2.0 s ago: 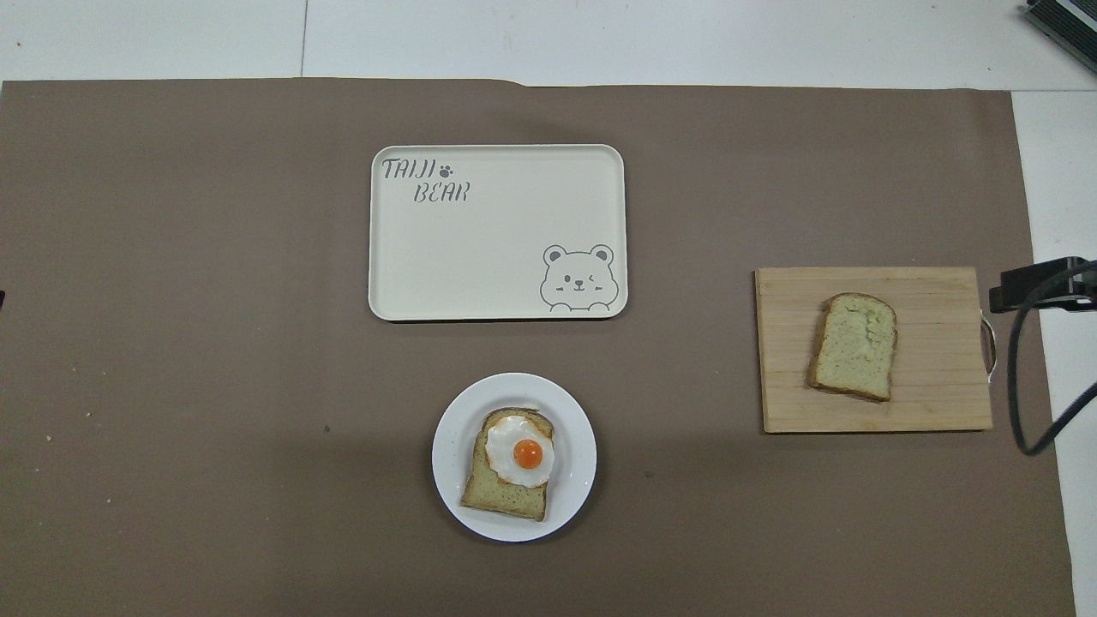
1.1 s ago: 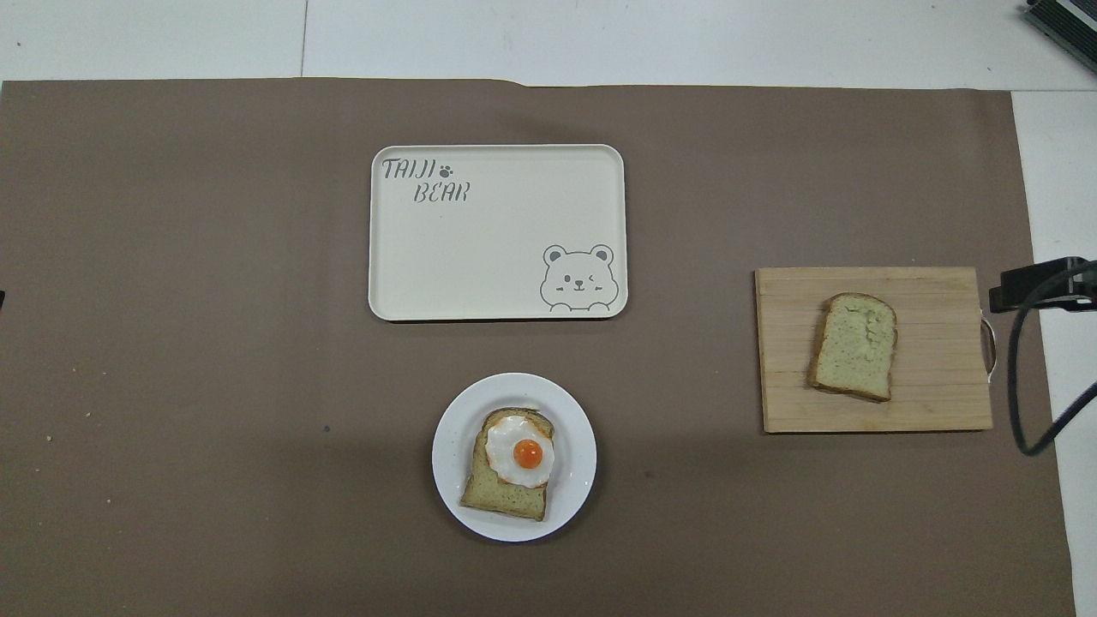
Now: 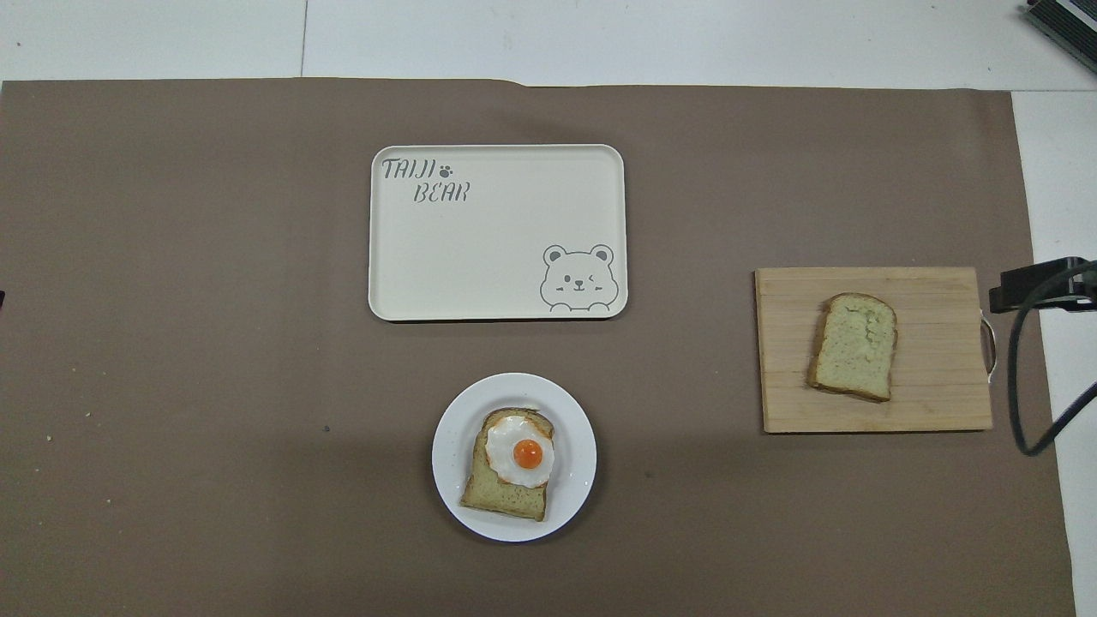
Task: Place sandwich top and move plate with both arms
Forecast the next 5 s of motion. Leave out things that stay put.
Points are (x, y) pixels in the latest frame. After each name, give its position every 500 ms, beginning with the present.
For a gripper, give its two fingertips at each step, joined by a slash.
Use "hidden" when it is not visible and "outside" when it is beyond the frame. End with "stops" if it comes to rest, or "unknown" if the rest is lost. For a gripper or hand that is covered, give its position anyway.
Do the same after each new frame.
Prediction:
robot's right gripper: outside/(999, 300) outside/(1002, 301) (1063, 285)/(974, 281) (976, 265)/(906, 264) (958, 298)/(895, 297) (927, 310)/(870, 305) (916, 321)/(861, 316) (889, 318)/(872, 317) (886, 317)/(877, 317) (894, 309)/(888, 309) (907, 315)/(901, 314)

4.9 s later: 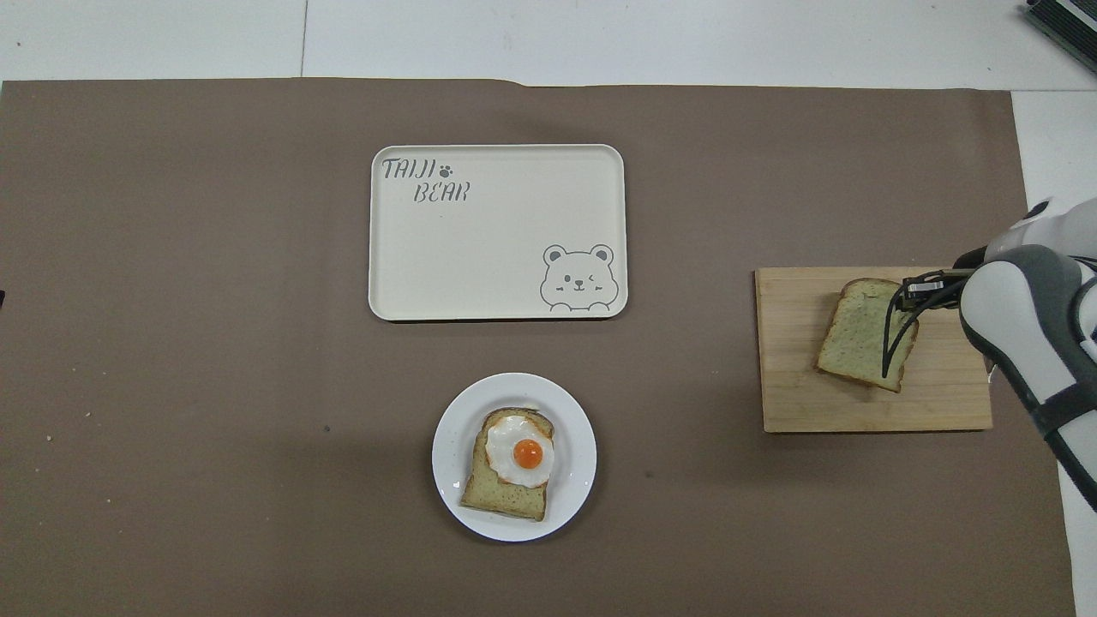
plain bread slice: (869, 334) (838, 370) (771, 379) (705, 386) (573, 406) (518, 434) (510, 444) (508, 445) (502, 446) stops
robot's right gripper: (907, 311)/(900, 311) (875, 335)/(869, 335) (807, 342)/(801, 342) (704, 352)/(698, 351) (606, 365)/(600, 365) (549, 396)/(542, 397) (532, 414)/(525, 415) (538, 404)/(532, 406) (537, 408)/(514, 415) (608, 346)/(551, 361) (694, 286)/(634, 291)

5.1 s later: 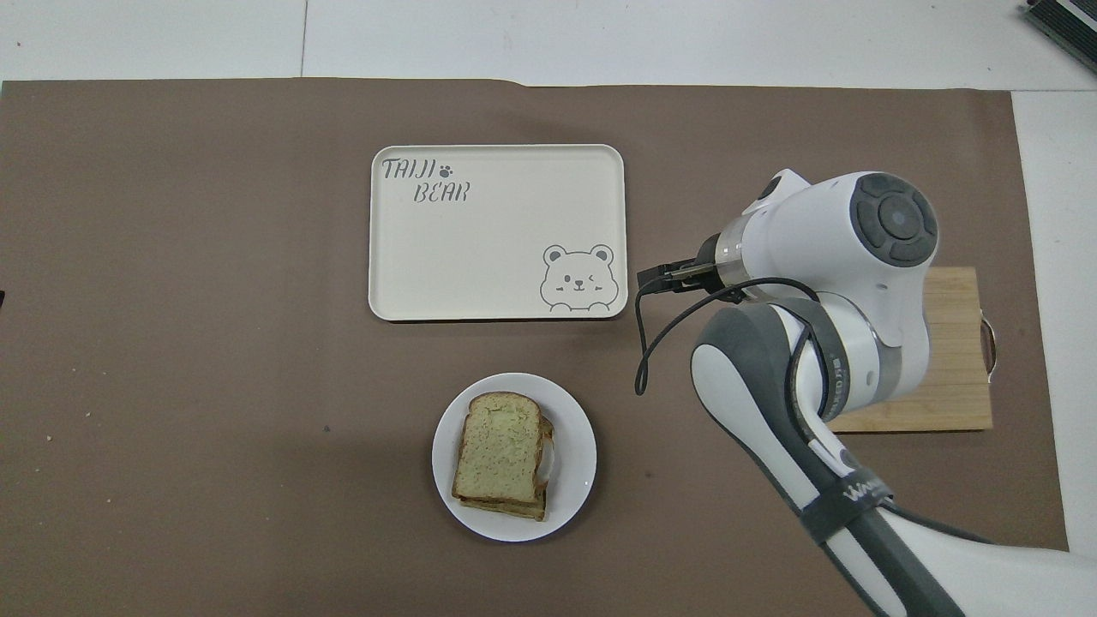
robot's left gripper: outside outside outside (1, 338)/outside (122, 348)/(46, 331) (295, 390)/(239, 377) (376, 430)/(335, 418) (406, 464)/(381, 453) (451, 461)/(431, 456) (449, 463)/(434, 459) (448, 472)/(445, 472)
robot's right gripper: (708, 277)/(647, 285) (791, 253)/(719, 257) (899, 264)/(818, 259) (1025, 277)/(935, 262) outside/(1024, 281) outside/(1020, 297) outside/(1015, 299) outside/(1014, 304) outside/(1005, 299) stops

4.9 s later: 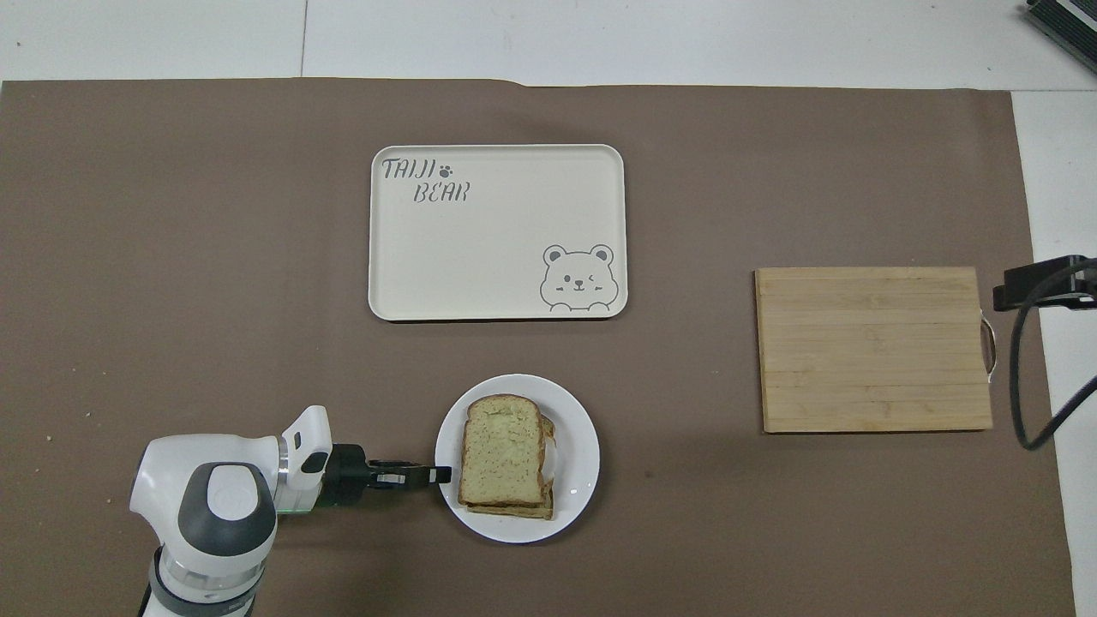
plain bread slice: (502, 451) (506, 456) (505, 451) (485, 365) (469, 265) (478, 214) stops
round white plate: (518, 458) (521, 461) (520, 456) (500, 370) (482, 272) (488, 221) stops
bread slice with fried egg: (513, 464) (514, 468) (513, 463) (495, 378) (479, 279) (485, 230) stops
robot's left gripper: (447, 471)/(444, 470) (450, 472)/(448, 472) (453, 450)/(451, 449) (409, 341)/(408, 342) (415, 245)/(414, 246) (422, 235)/(421, 236) (413, 231)/(389, 238) (311, 206)/(251, 195) (121, 226)/(32, 200) (16, 317)/outside (21, 325)/outside

